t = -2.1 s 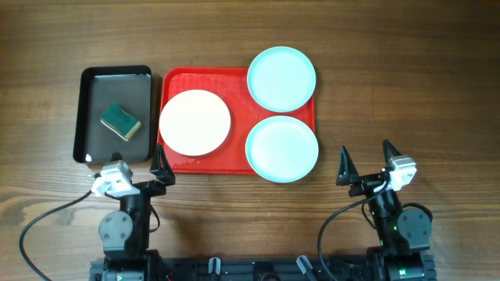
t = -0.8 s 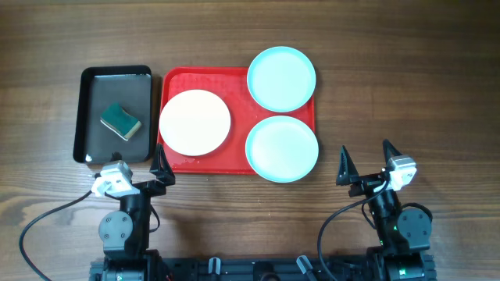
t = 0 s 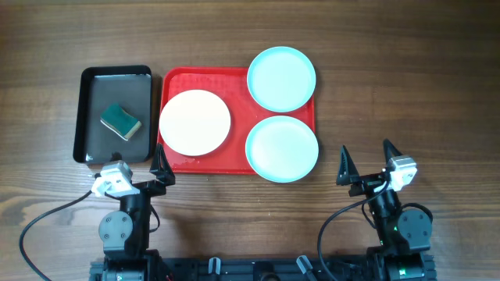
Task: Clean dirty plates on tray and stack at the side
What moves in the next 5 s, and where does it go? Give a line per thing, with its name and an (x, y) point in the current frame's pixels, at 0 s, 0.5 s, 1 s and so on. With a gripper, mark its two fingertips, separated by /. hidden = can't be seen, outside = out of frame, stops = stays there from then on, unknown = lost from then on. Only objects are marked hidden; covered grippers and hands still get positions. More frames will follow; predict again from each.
robot's left gripper: (119, 152)/(157, 145) (119, 152)/(157, 145) (123, 133)/(167, 134) (135, 114)/(177, 112) (137, 94)/(178, 89) (79, 105)/(117, 86) (85, 106)/(116, 87) (86, 100)/(114, 82) (114, 125)/(124, 115) (118, 122)/(122, 117) (123, 130)/(124, 130)
robot's right gripper: (343, 146)/(384, 140) (339, 147)/(379, 136) (340, 147)/(381, 134) (336, 112)/(378, 105) (309, 89)/(339, 84) (231, 105)/(250, 99) (220, 115)/(230, 112) (228, 114)/(228, 113) stops

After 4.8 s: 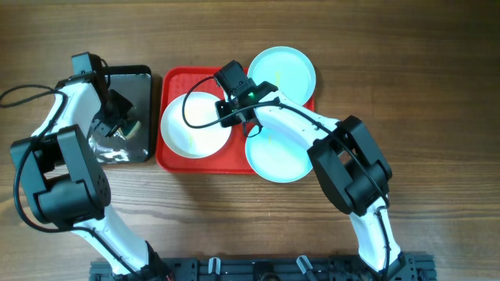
green and yellow sponge: (121, 123) (125, 107) (177, 115) (191, 128) (198, 120) (189, 126) (199, 143) (195, 126) (180, 134) (173, 138) (174, 136)
white plate: (196, 125) (197, 126) (201, 125) (204, 130) (201, 124) (198, 132) (199, 135) (197, 128) (196, 124) stops
robot's left gripper: (122, 123)/(122, 123) (121, 94)/(121, 94) (181, 113)/(181, 113) (201, 133)/(201, 133) (207, 125)/(208, 125) (185, 124)/(185, 123) (201, 146)/(201, 146) (196, 123)/(196, 123) (169, 140)/(169, 140) (170, 137)/(170, 137) (170, 135)/(170, 135)
robot's right gripper: (228, 113)/(228, 113) (228, 114)/(228, 114) (232, 113)/(232, 113) (232, 115)/(232, 115) (231, 113)/(232, 113) (227, 118)/(228, 118) (227, 119)/(227, 119) (229, 117)/(229, 117) (225, 110)/(235, 110) (223, 104)/(230, 100) (227, 105)/(227, 105)

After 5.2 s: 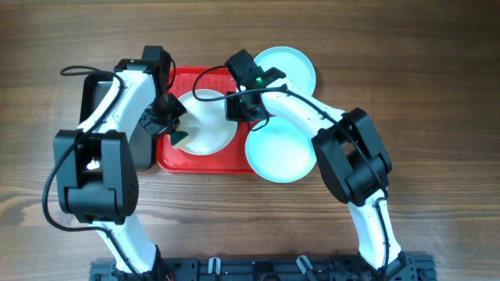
green and yellow sponge: (175, 134) (186, 123) (197, 132) (193, 123) (170, 113) (133, 110) (123, 112) stops
white plate: (202, 122) (205, 114) (205, 115) (204, 113) (203, 113) (204, 116) (223, 101) (227, 82) (251, 72) (308, 61) (338, 74)
robot's left gripper: (171, 131)/(171, 131) (182, 119)/(182, 119) (212, 133)/(212, 133) (171, 121)/(171, 121) (187, 95)/(187, 95) (125, 103)/(125, 103) (116, 105)/(116, 105) stops
robot's right gripper: (236, 116)/(236, 116) (238, 114)/(238, 114) (240, 113)/(240, 113) (236, 115)/(236, 115) (238, 113)/(238, 113) (237, 115)/(237, 115) (257, 82)/(257, 82) (245, 79)/(245, 79) (241, 79)/(241, 79) (321, 61)/(321, 61) (417, 109)/(417, 109)

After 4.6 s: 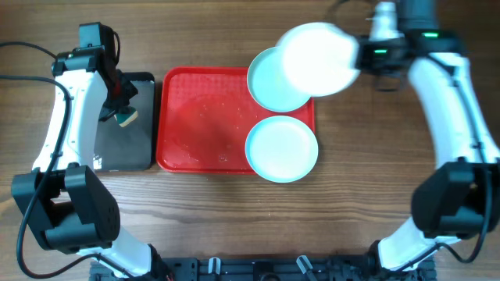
green and yellow sponge: (124, 113) (125, 113) (125, 113) (125, 113) (125, 114) (126, 115) (129, 114) (132, 113) (159, 115) (187, 120) (195, 130)
white plate: (319, 59) (343, 77) (368, 95) (377, 102) stops
light blue plate: (281, 149) (281, 149) (281, 149) (276, 148) (262, 145) (247, 142) (233, 139) (218, 136) (211, 135) (209, 134) (208, 132)
robot's left gripper: (117, 106)/(117, 106) (117, 106)/(117, 106) (117, 106)/(117, 106) (117, 107)/(117, 106) (118, 108)/(118, 108) (118, 108)/(118, 108) (120, 108)/(120, 108) (123, 107)/(123, 107) (143, 105)/(143, 105) (188, 126)/(188, 126) (228, 142)/(228, 142)
robot's right gripper: (363, 61)/(363, 61) (412, 115)/(413, 115) (356, 103)/(365, 106) (313, 150)/(322, 151) (317, 157)/(317, 157) (267, 129)/(267, 129) (246, 133)/(255, 135) (240, 125)/(244, 124) stops

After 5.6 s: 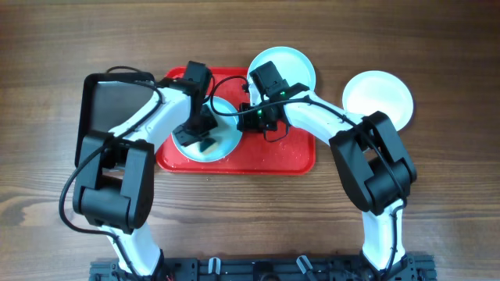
green and yellow sponge: (204, 141) (195, 123) (223, 123) (214, 125) (214, 132) (211, 140) (193, 130) (214, 118) (212, 124) (191, 127) (194, 122)
light blue plate: (207, 130) (209, 115) (212, 123) (208, 130) (206, 135) (207, 135) (207, 128) (210, 123) (207, 129) stops
robot's left gripper: (198, 139)/(198, 139) (183, 115)/(183, 115) (225, 116)/(225, 116) (217, 112)/(217, 112) (207, 128)/(207, 128) (220, 144)/(220, 144) (169, 130)/(169, 130) (235, 111)/(235, 111) (194, 110)/(194, 110) (208, 135)/(208, 135) (227, 117)/(227, 117)

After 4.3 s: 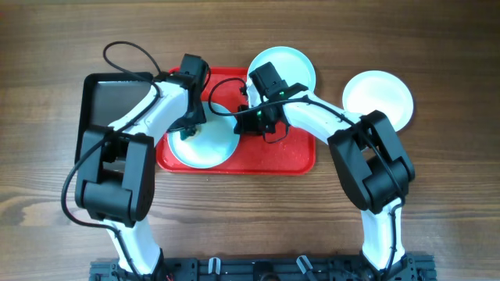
green and yellow sponge: (190, 129) (193, 124) (196, 119) (182, 108) stops
light blue plate: (204, 135) (206, 132) (207, 129) (209, 133) (225, 124) (250, 105) (250, 97) (276, 89) (308, 82) (340, 75) (359, 85)
robot's left gripper: (184, 126)/(184, 126) (233, 136)/(233, 136) (200, 108)/(200, 108) (165, 91)/(165, 91) (171, 95)/(171, 95) (171, 99)/(171, 99) stops
robot's right gripper: (238, 132)/(238, 132) (241, 130)/(241, 130) (241, 129)/(242, 129) (242, 131)/(242, 131) (261, 124)/(261, 124) (278, 100)/(279, 100) (270, 94)/(270, 94) (266, 91)/(267, 91) (262, 120)/(262, 120) (351, 81)/(351, 81) (414, 108)/(418, 111)

